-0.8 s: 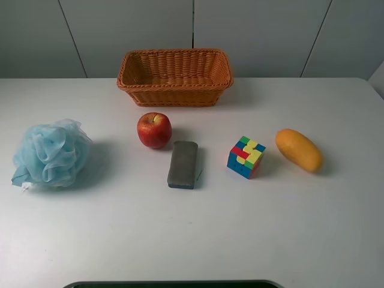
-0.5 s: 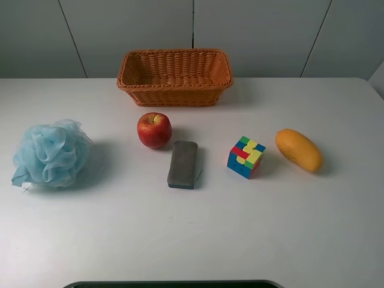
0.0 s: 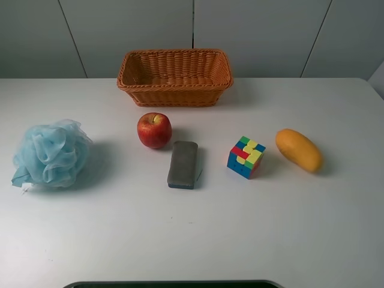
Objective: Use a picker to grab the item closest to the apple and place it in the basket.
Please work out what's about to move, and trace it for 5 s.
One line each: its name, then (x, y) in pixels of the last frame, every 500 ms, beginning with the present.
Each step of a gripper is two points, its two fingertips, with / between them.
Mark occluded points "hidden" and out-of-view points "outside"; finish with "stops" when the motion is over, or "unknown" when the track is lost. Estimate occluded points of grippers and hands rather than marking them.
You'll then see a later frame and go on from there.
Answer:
grey and blue board eraser: (182, 165) (182, 165) (182, 165) (182, 165) (182, 165) (182, 165) (182, 165) (182, 165) (183, 163) (185, 148) (181, 110)
black robot gripper: outside outside (0, 89)/(30, 94) (98, 126)/(142, 134) (137, 155)/(180, 157) (151, 172)/(192, 171) (160, 176)/(199, 176) (163, 175)/(200, 177) (168, 174)/(195, 177) (168, 159)/(198, 161) (163, 120)/(196, 122)

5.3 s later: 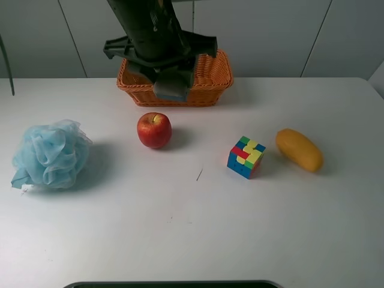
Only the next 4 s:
grey and blue board eraser: (176, 76) (152, 34) (160, 55) (165, 63) (165, 83) stops
black robot gripper: (156, 84)/(191, 87) (133, 41)/(164, 45) (145, 56)/(172, 59) (151, 64)/(176, 67) (141, 56)/(173, 61) (129, 44)/(163, 50) outside outside outside

